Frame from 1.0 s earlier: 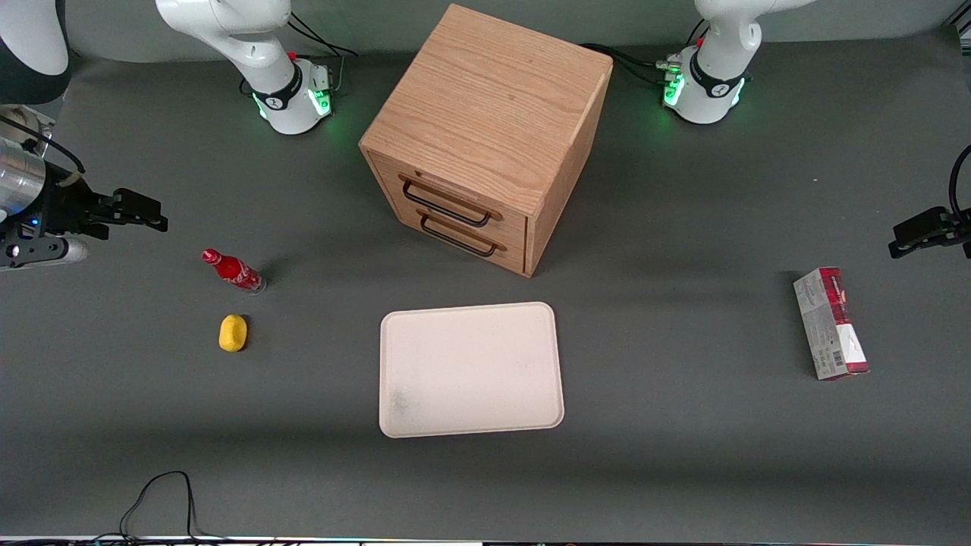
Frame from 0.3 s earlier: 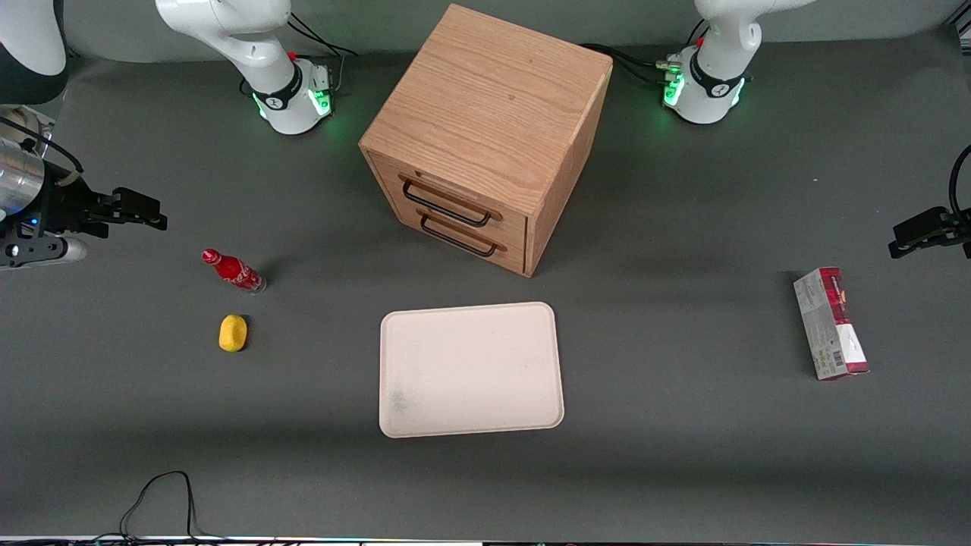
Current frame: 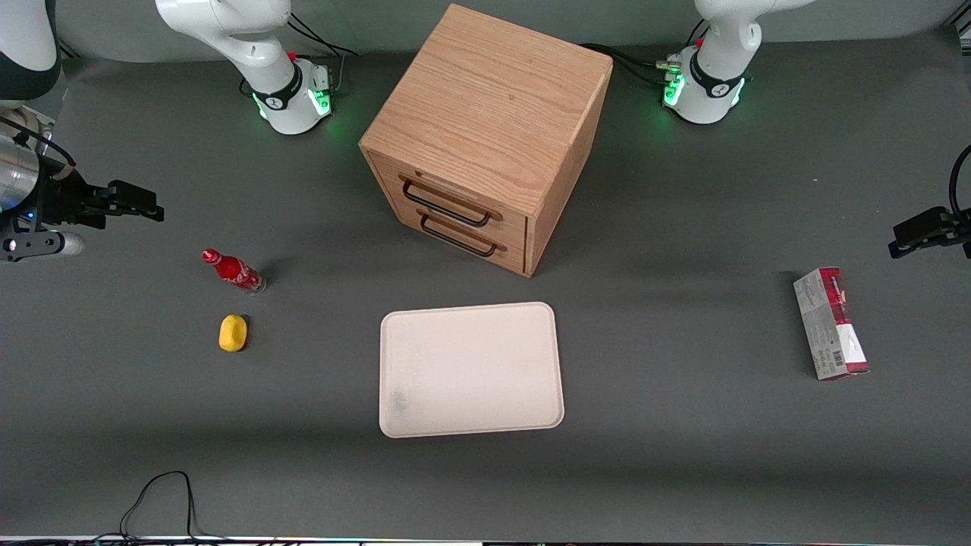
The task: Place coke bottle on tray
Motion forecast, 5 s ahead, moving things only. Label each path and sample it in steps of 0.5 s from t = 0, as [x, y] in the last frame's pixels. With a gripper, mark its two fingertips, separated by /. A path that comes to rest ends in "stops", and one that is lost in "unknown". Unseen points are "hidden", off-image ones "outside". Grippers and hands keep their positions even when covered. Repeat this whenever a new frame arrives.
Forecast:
red coke bottle: [235, 271] [235, 271] [235, 271] [235, 271] [235, 271] [235, 271] [235, 271] [235, 271] [235, 271] [234, 270] [210, 251]
gripper: [106, 222]/[160, 215] [97, 172]/[148, 165] [104, 162]/[154, 155] [120, 201]/[168, 197] [156, 237]/[200, 233] [174, 255]/[216, 252] [188, 257]/[229, 254] [190, 257]/[229, 255] [206, 259]/[219, 258] [205, 257]/[219, 256] [177, 237]/[191, 236]

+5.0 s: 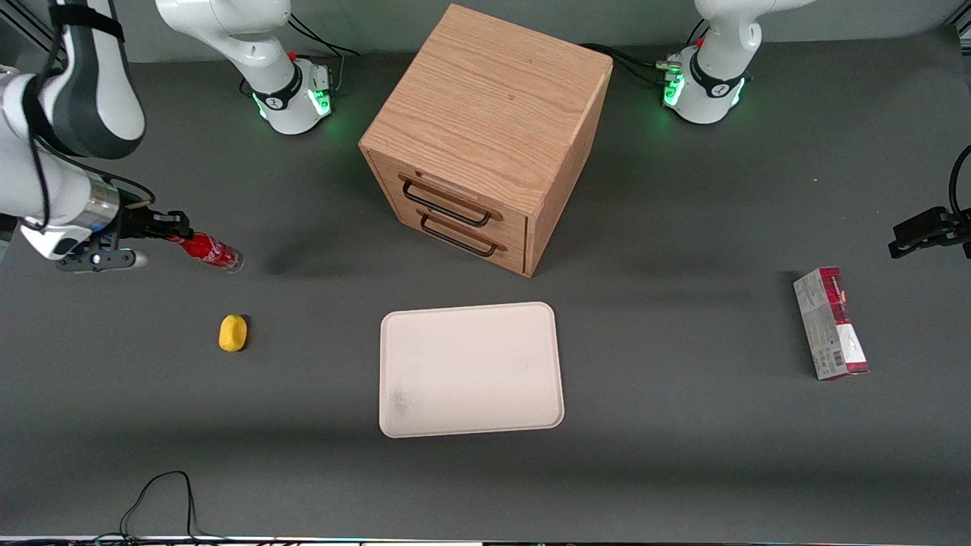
red coke bottle: [209, 250] [211, 259] [213, 268] [290, 299] [364, 350] [387, 379] [393, 390] stops
gripper: [175, 236]/[190, 235] [146, 230]/[163, 229] [159, 248]/[177, 249] [257, 289]/[275, 291] [338, 335]/[354, 337] [363, 365]/[378, 367] [369, 374]/[384, 376] [360, 377]/[391, 380] [351, 377]/[398, 381] [319, 347]/[367, 352] [237, 279]/[288, 280]

